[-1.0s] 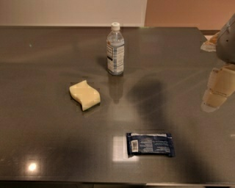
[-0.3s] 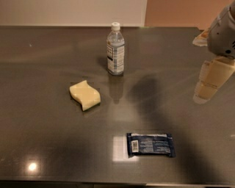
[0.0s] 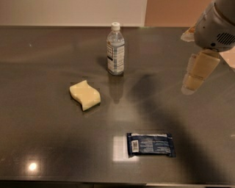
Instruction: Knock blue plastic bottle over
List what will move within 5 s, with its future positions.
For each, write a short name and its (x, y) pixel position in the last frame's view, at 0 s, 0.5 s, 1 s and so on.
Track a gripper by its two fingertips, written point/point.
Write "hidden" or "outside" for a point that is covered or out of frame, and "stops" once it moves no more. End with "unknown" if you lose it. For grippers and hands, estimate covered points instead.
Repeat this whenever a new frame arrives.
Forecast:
clear plastic bottle with blue label: (116, 51) (116, 51) (116, 51) (116, 51) (116, 51) (116, 51) (116, 51) (116, 49) (117, 46) (124, 45) (131, 44)
robot gripper: (187, 92)/(182, 38) (169, 84)/(165, 35) (151, 76)/(149, 32) (136, 67)/(136, 28) (125, 59)/(128, 26) (118, 57)/(122, 30) (113, 56)/(119, 34) (113, 51)/(116, 39) (113, 47)/(116, 36) (120, 48)/(123, 37) (127, 49)/(129, 38)

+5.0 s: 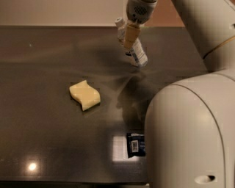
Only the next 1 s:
clear plastic bottle with blue label: (131, 44) (138, 52) (143, 61)
robot gripper: (127, 49)/(129, 38) (134, 56)/(135, 45) (140, 66)/(140, 55)

